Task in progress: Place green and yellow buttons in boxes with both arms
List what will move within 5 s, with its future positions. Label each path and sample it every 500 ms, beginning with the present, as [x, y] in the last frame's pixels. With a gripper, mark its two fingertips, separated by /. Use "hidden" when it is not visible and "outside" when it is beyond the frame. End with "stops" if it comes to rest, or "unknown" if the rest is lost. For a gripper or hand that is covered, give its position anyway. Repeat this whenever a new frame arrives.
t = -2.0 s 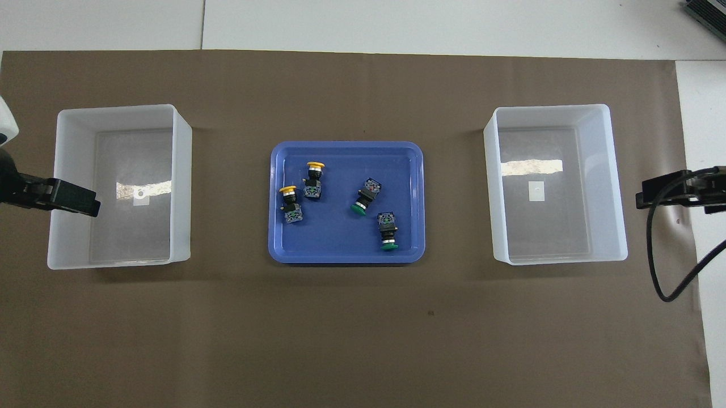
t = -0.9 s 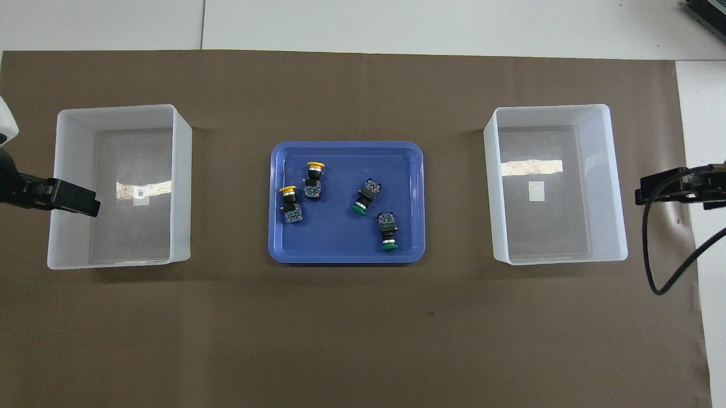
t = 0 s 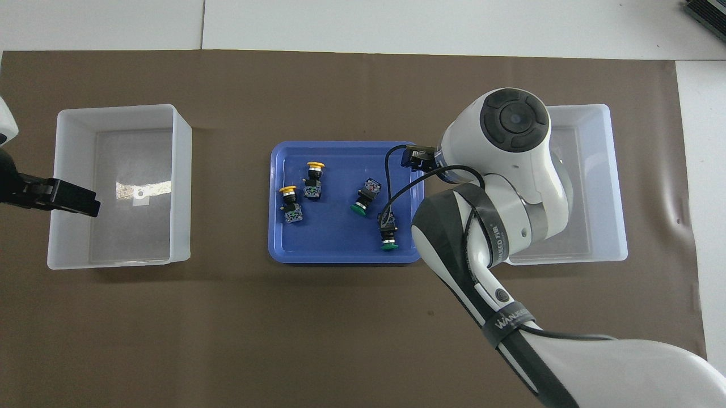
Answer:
green push button: [365, 197] [365, 197] [365, 197] [366, 198] [368, 199] [390, 173] [507, 149] [550, 162] [552, 177] stops
left gripper: [100, 203]/[96, 215] [100, 203]/[96, 215] [100, 203]/[96, 215] [100, 203]/[96, 215] [100, 203]/[96, 215] [100, 203]/[96, 215] [100, 203]/[96, 215] [112, 206]/[108, 219] [141, 194]/[137, 208] [251, 191]/[248, 204] [312, 177]/[309, 187]
right gripper: [406, 156]/[408, 167] [378, 172]/[387, 179] [366, 186]/[381, 195] [359, 191]/[375, 202] [361, 193]/[375, 203] [382, 167]/[398, 176] [499, 142]/[515, 151] [542, 155]/[558, 164] [544, 170]/[560, 179] [552, 173]/[568, 181] [545, 174]/[564, 183]

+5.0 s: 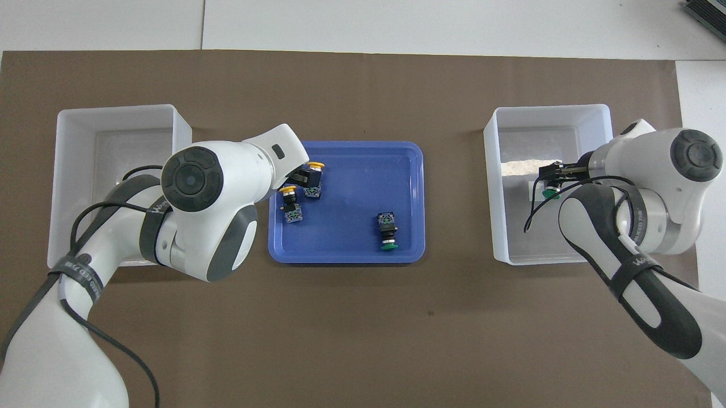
green push button: [388, 231] [388, 231] [388, 231] [388, 231] [388, 231] hidden [403, 213] [485, 193] [512, 195] [531, 203] [536, 205]
yellow push button: [313, 180] [313, 180] hidden [256, 150] [168, 139] [108, 151] [123, 156] [137, 155] hidden hidden hidden
left gripper: [316, 176]/[313, 186] [324, 184]/[306, 188] [313, 179]/[297, 180] [267, 155]/[248, 156] [178, 139]/[159, 141] [117, 149]/[98, 151] [132, 155]/[114, 156] [147, 152]/[127, 153] [178, 145]/[165, 149] [219, 136]/[215, 144] [250, 151]/[245, 160]
right gripper: [544, 175]/[564, 184] [511, 160]/[522, 170] [443, 175]/[448, 185] [393, 203]/[406, 209] [379, 228]/[399, 225] [380, 232]/[396, 230] [393, 214]/[409, 211] [476, 190]/[494, 187] [504, 192]/[521, 189] [523, 200]/[539, 196] [539, 192]/[552, 191]

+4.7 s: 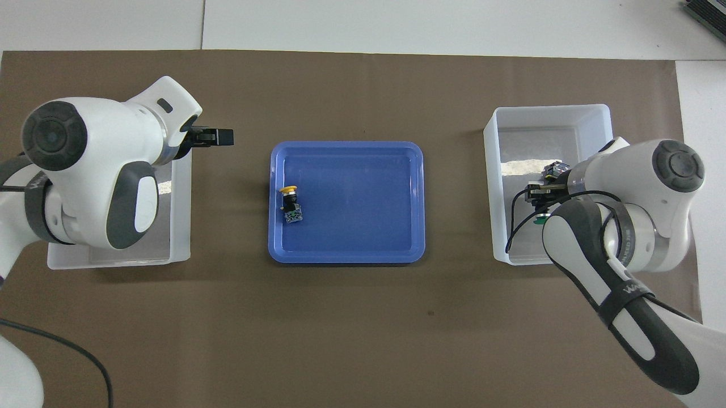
yellow push button: [290, 204] hidden hidden hidden hidden hidden [124, 168] [129, 178] [137, 188] stops
left gripper: [233, 133]/[233, 143] [266, 169]/[258, 176] [300, 205]/[283, 208] [296, 203]/[280, 206] [275, 194]/[258, 197] [210, 183]/[192, 186] [135, 177]/[115, 179] [139, 187]/[119, 188] [146, 195]/[127, 195] [150, 184]/[131, 192] [150, 174]/[146, 187]
right gripper: [530, 203]/[546, 198] [549, 182]/[558, 185] [568, 161]/[570, 172] [596, 167]/[597, 179] [640, 178]/[640, 191] stops

